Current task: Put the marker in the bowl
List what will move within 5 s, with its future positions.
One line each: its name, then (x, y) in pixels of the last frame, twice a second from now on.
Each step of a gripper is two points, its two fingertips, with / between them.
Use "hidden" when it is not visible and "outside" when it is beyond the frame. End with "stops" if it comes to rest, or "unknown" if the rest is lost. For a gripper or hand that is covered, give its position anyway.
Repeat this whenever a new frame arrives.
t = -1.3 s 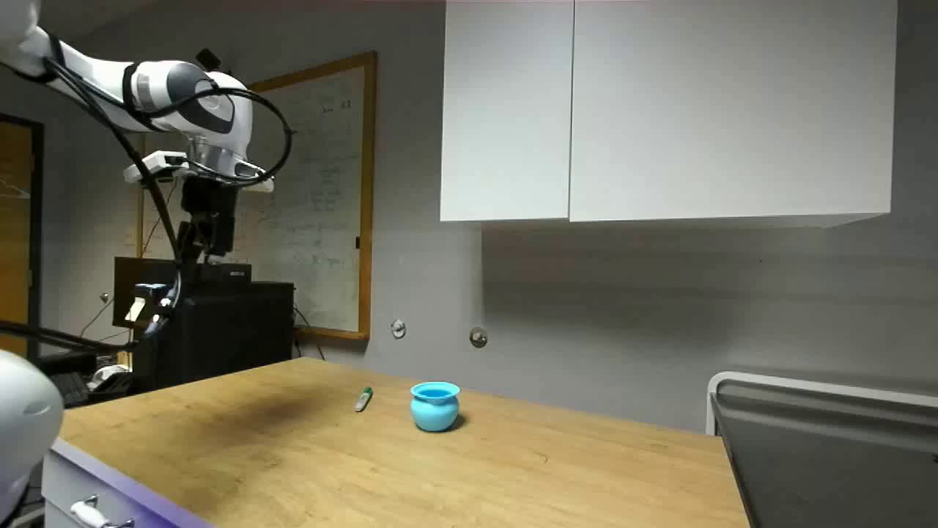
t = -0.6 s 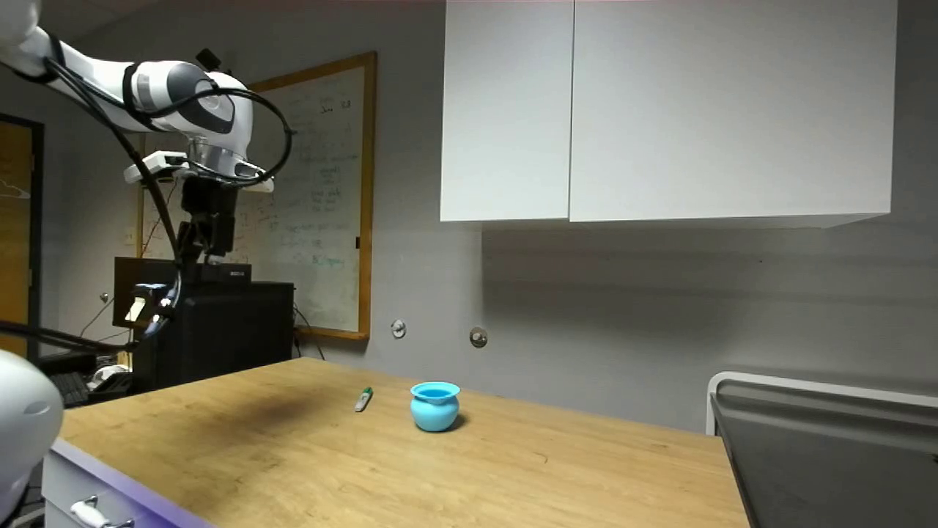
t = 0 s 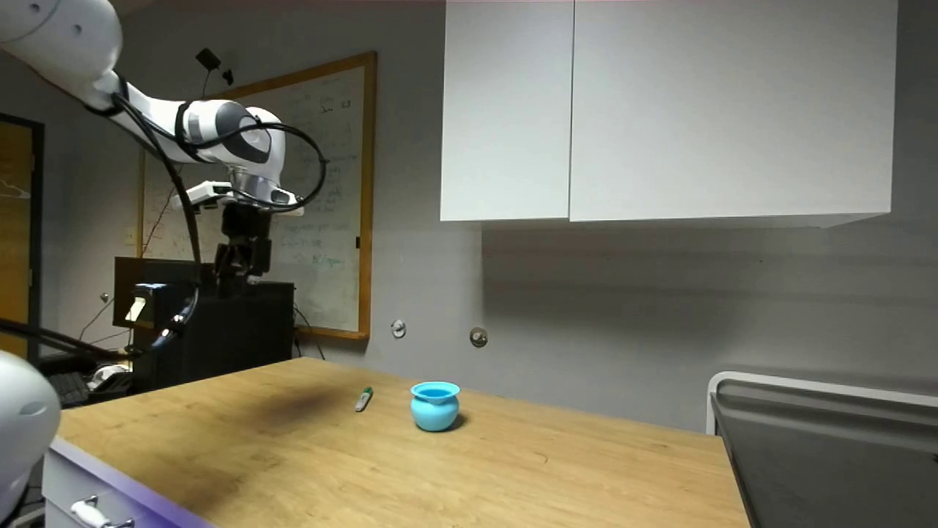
green-capped marker: (363, 399) (363, 399) (363, 399) (363, 399) (363, 399) (363, 399) (363, 399) (363, 389) (366, 371) (381, 338) (405, 324)
gripper: (247, 297)/(223, 298) (299, 315)/(271, 317) (330, 340)/(295, 339) (351, 366)/(313, 365) (382, 378)/(344, 379) (385, 395)/(349, 395) (378, 402)/(354, 402) (369, 401)/(359, 401) (370, 377)/(361, 377) (388, 335)/(379, 337) (414, 322)/(407, 323)

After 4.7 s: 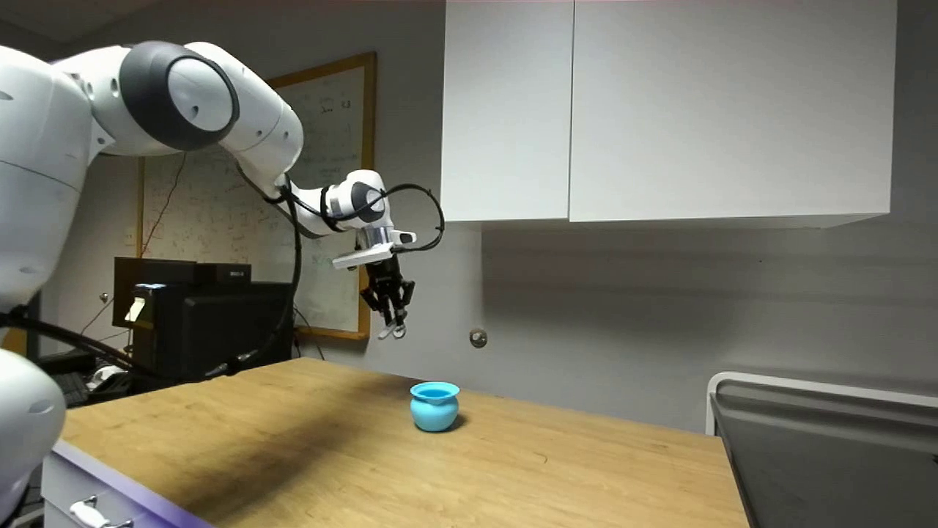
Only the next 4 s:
green-capped marker: (391, 326) (417, 323) (444, 323) (448, 330) (446, 342) (442, 354) (440, 368) (439, 377) (443, 397)
gripper: (400, 325)/(392, 326) (427, 323)/(420, 324) (453, 321)/(448, 322) (457, 328)/(456, 328) (436, 343)/(436, 342) (445, 348)/(445, 347) (447, 365)/(447, 364) stops

